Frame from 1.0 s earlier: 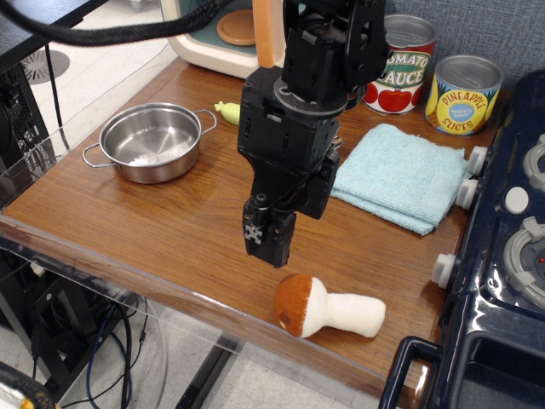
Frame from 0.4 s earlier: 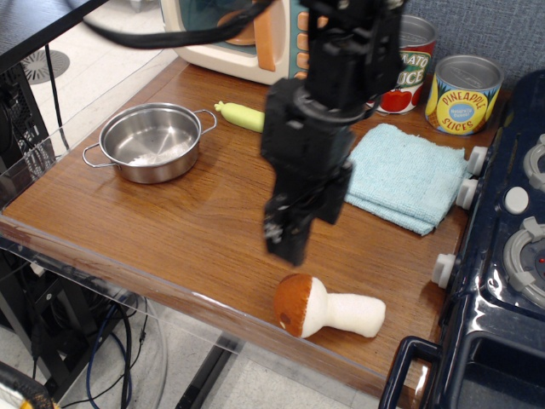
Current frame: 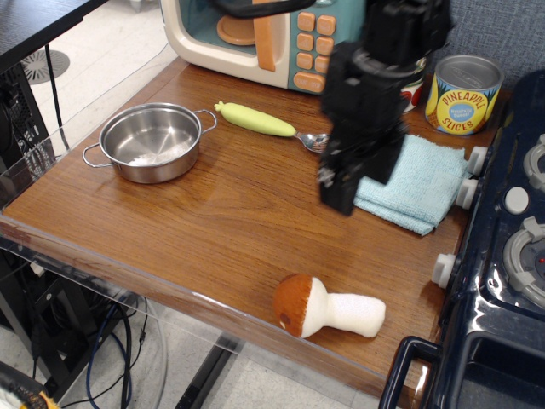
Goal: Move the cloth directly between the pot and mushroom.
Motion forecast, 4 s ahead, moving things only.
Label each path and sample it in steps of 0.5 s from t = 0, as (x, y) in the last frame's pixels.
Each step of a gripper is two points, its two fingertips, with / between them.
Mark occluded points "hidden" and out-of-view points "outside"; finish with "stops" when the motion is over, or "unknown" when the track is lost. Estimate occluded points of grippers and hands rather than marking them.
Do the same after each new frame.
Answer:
light blue cloth: (400, 177) (400, 177) (400, 177) (388, 184) (336, 212) (304, 228) (263, 228) stops
black robot gripper: (339, 210)/(377, 180) (371, 185)/(413, 162) (379, 198)/(420, 176) (364, 208)/(404, 183) (314, 239)/(353, 208) (284, 264)/(316, 223) (242, 251)/(271, 210) (222, 234)/(250, 196) (204, 228)/(233, 190)

